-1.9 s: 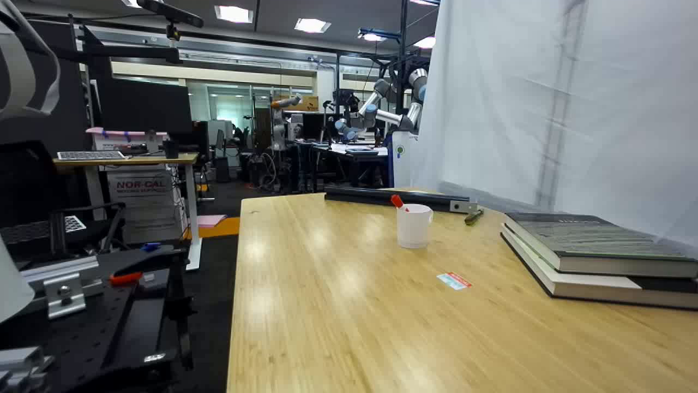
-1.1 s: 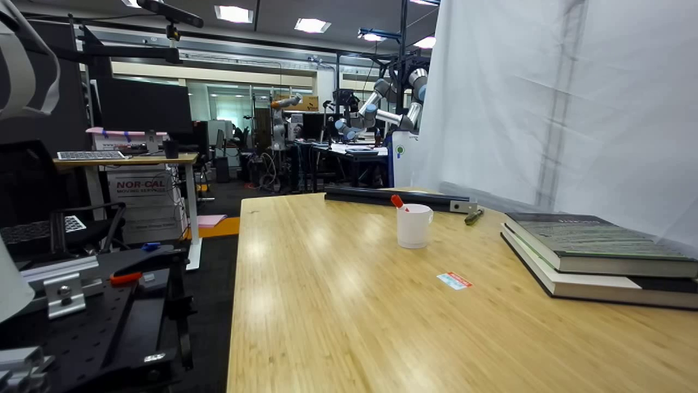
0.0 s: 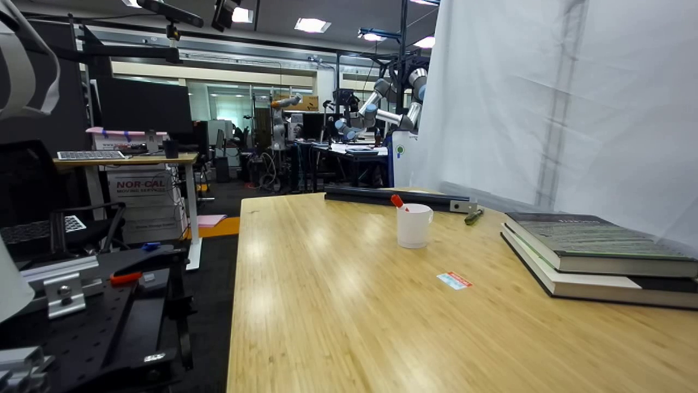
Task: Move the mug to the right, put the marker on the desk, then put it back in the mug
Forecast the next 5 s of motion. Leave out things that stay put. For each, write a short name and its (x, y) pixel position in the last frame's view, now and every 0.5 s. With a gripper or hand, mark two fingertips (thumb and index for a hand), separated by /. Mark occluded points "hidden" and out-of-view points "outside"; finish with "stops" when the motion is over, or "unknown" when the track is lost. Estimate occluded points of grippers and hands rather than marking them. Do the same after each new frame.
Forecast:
gripper: (223, 28)/(216, 31) (253, 67)/(243, 69) (292, 96)/(279, 96) (349, 96)/(331, 98) (383, 106)/(363, 107) (395, 122)/(375, 121) (396, 127)/(377, 126) (396, 127)/(377, 126) (396, 127)/(377, 126) (397, 131)/(377, 130) (413, 152)/(393, 148)

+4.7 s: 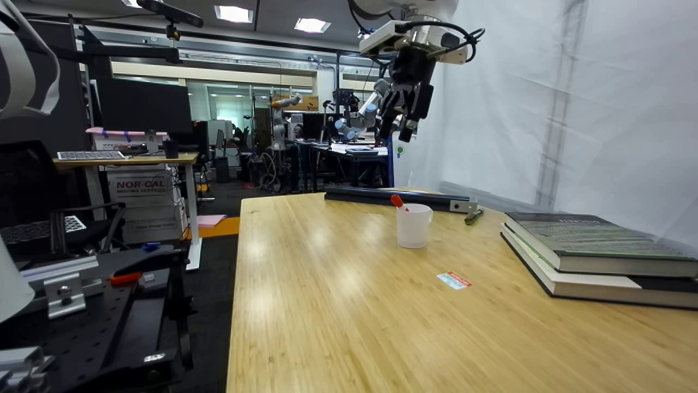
gripper: (402, 142)/(382, 139) (420, 162)/(398, 158) (423, 180)/(401, 173) (428, 187)/(405, 180) (436, 196)/(411, 188) (437, 209)/(412, 199) (439, 216)/(413, 205) (439, 224)/(413, 212) (435, 228)/(419, 220) (429, 225)/(427, 224) (428, 213)/(427, 213)

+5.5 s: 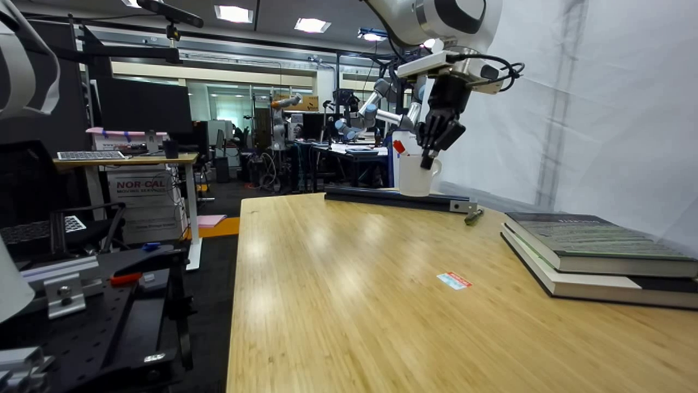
white mug: (417, 176) (417, 165) (417, 176) (427, 194) (436, 210) (442, 225) (452, 236) (464, 246) (468, 253) (468, 260) (467, 269)
red marker: (412, 166) (411, 155) (411, 165) (421, 182) (430, 196) (436, 210) (444, 223) (455, 231) (458, 238) (458, 245) (457, 253)
gripper: (424, 170)/(423, 170) (424, 157)/(423, 157) (419, 166)/(418, 166) (433, 190)/(433, 190) (440, 202)/(440, 201) (444, 220)/(444, 219) (453, 237)/(452, 236) (465, 240)/(465, 239) (470, 252)/(469, 251) (469, 256)/(468, 255) (468, 266)/(467, 265)

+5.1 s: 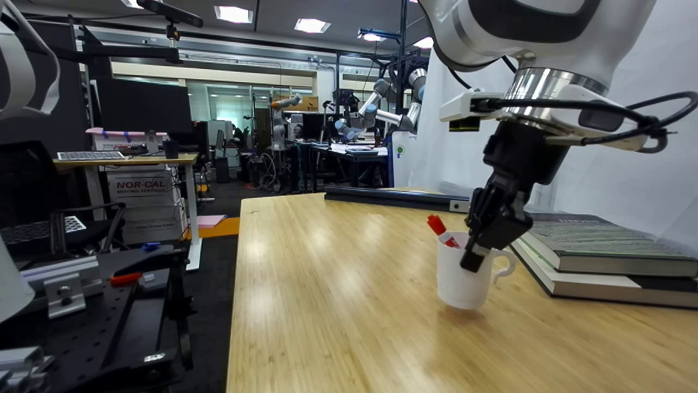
human hand: outside outside outside outside outside outside outside outside (14, 181)/(5, 188) (38, 181)/(27, 185) (43, 181)/(32, 184)
gripper: (467, 269)/(466, 268) (466, 269)/(466, 269) (465, 270)/(464, 270) (464, 277)/(463, 277) (467, 281)/(465, 278) (475, 287)/(464, 267) (499, 265)/(477, 238) (502, 190)/(480, 178) (450, 143)/(449, 132) (418, 156)/(435, 143) (433, 156)/(455, 141)

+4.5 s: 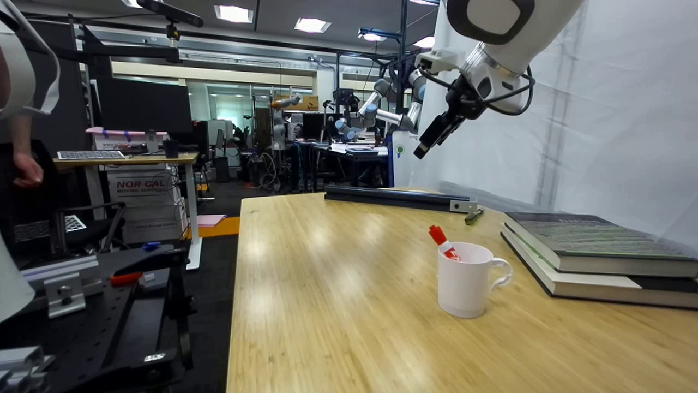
gripper: (418, 157)/(435, 144) (433, 156)/(456, 141) (435, 158)/(458, 142) (434, 159)/(458, 144) (440, 174)/(466, 159) (443, 194)/(475, 180) (438, 205)/(472, 189) (425, 215)/(453, 196) (423, 209)/(450, 188) (414, 209)/(440, 188) (403, 230)/(429, 207)

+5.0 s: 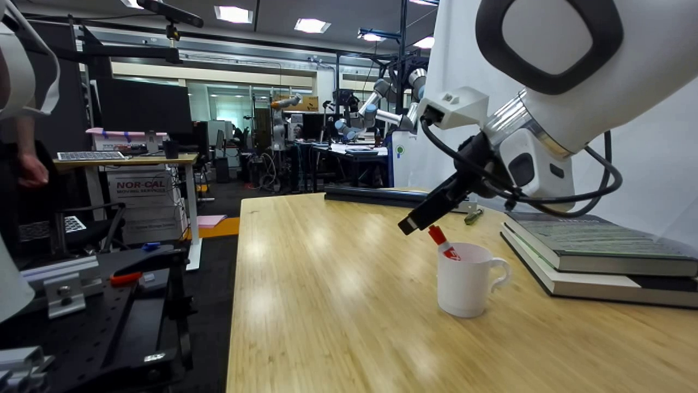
gripper: (403, 230)/(429, 207) (404, 235)/(430, 212) (406, 237)/(431, 214) (408, 237)/(426, 219) (412, 233)/(417, 227) (413, 231)/(413, 230) (414, 227)/(419, 222) (417, 206)/(436, 193) (428, 211)/(465, 201) (448, 206)/(487, 196) (450, 183)/(481, 172)

